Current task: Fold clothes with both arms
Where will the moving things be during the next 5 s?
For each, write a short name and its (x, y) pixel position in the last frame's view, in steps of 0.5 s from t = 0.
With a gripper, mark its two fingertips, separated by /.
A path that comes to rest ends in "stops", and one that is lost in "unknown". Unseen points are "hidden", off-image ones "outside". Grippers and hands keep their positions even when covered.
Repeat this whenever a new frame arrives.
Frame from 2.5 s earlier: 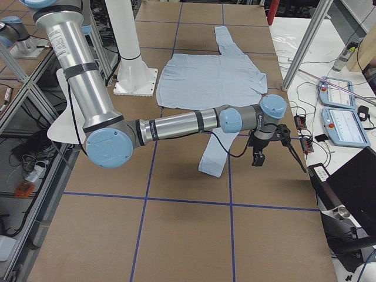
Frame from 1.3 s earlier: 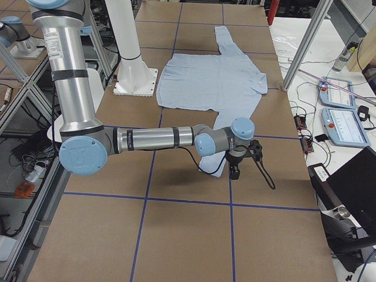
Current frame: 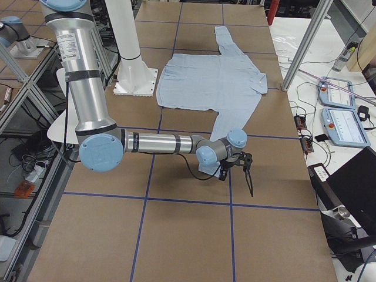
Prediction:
light blue shirt: (214, 88) (214, 88) (214, 88) (214, 87) (214, 85) (214, 83) stops
robot's left gripper: outside outside outside outside outside outside outside outside outside outside/(223, 2) (225, 6)/(222, 11)
robot's right gripper: (223, 165)/(220, 178) (221, 171)/(219, 178) (221, 171)/(221, 171) (229, 148)/(229, 149) (235, 112)/(235, 112) (244, 84)/(244, 84) (244, 65)/(244, 65) (239, 60)/(239, 60) (236, 59)/(235, 59) (236, 54)/(231, 60) (238, 49)/(231, 59)

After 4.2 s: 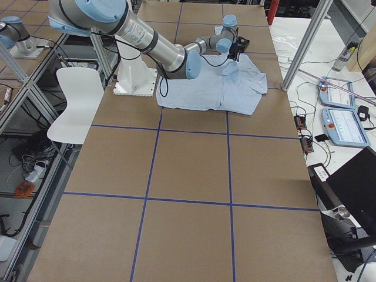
robot's left gripper: outside/(224, 0) outside/(222, 4) (224, 12)/(221, 16) (223, 21)/(221, 25) (224, 24)/(222, 28) (222, 27)/(221, 31) (222, 29)/(221, 31) (223, 29)/(223, 30) (229, 29)/(229, 29) (231, 42)/(231, 42) (231, 66)/(231, 66)
robot's right gripper: (236, 60)/(235, 60) (236, 51)/(230, 60) (241, 51)/(234, 61) (244, 55)/(237, 66) (243, 57)/(236, 68) (242, 57)/(234, 67) (240, 57)/(232, 68) (239, 58)/(232, 68) (241, 65)/(234, 76) (247, 85)/(240, 97) (249, 101)/(243, 114)

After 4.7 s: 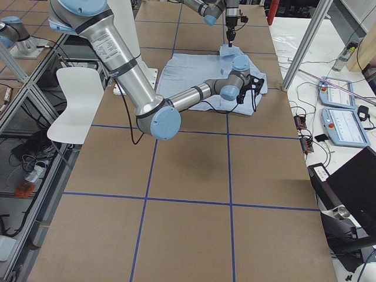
robot's left gripper: (230, 53)/(230, 53) (231, 73)/(231, 73) (226, 81)/(228, 82) (221, 75)/(226, 76) (223, 63)/(226, 63) (225, 61)/(228, 62) (225, 61)/(228, 62) (225, 62)/(228, 63) (225, 62)/(228, 63) (224, 61)/(227, 62) (210, 54)/(213, 56)
robot's right gripper: (249, 94)/(243, 106) (248, 105)/(243, 118) (245, 107)/(240, 120) (228, 99)/(222, 112) (197, 88)/(190, 98) (180, 93)/(172, 102) (173, 98)/(165, 106) (170, 100)/(162, 107) (166, 102)/(161, 108) (163, 105)/(162, 106) (162, 104)/(162, 104)

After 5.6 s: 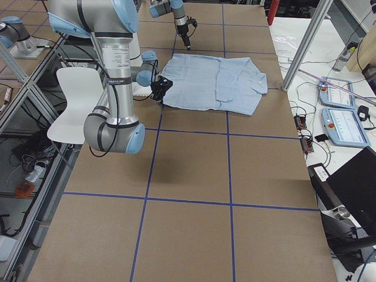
light blue shirt: (210, 83) (210, 83) (210, 83) (210, 83) (209, 83) (207, 83) (213, 84) (219, 84) (226, 85) (228, 85) (230, 86)
robot's left gripper: (185, 47)/(188, 52) (176, 51)/(178, 56) (175, 54)/(177, 57) (176, 56)/(176, 56) (172, 54)/(172, 54) (167, 49)/(167, 49) (181, 46)/(181, 46) (203, 44)/(203, 44) (217, 44)/(217, 44) (230, 48)/(230, 48) (237, 56)/(237, 56)
robot's right gripper: (162, 104)/(162, 104) (162, 104)/(162, 104) (162, 104)/(162, 104) (162, 105)/(162, 105) (157, 105)/(157, 105) (156, 103)/(156, 103) (175, 98)/(175, 98) (198, 95)/(198, 96) (221, 100)/(221, 100) (242, 101)/(242, 101) (247, 108)/(247, 108)

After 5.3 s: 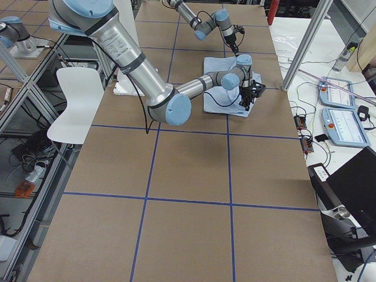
robot's right gripper: (248, 110)/(248, 110) (248, 110)/(248, 110) (248, 110)/(248, 110) (249, 108)/(248, 110) (246, 98)/(239, 108) (225, 98)/(216, 108) (211, 105)/(201, 114) (206, 109)/(200, 115) (204, 111)/(204, 111) (205, 109)/(205, 109) (209, 108)/(202, 113)

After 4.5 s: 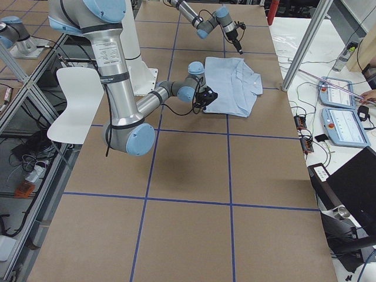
light blue shirt: (231, 87) (231, 87) (231, 87) (230, 87) (230, 86) (214, 92) (195, 98) (187, 100) stops
robot's left gripper: (240, 52)/(242, 55) (240, 52)/(242, 55) (239, 53)/(242, 55) (239, 53)/(241, 55) (239, 53)/(241, 55) (239, 52)/(241, 54) (229, 53)/(232, 54) (212, 54)/(216, 54) (196, 60)/(200, 61) (189, 66)/(193, 68) (189, 70)/(192, 71)
robot's right gripper: (205, 109)/(205, 109) (209, 108)/(203, 113) (209, 109)/(202, 115) (207, 112)/(205, 113) (204, 108)/(204, 108) (173, 110)/(173, 110) (140, 107)/(139, 107) (141, 102)/(135, 106) (180, 103)/(169, 112) (201, 110)/(194, 120) (206, 111)/(199, 122)

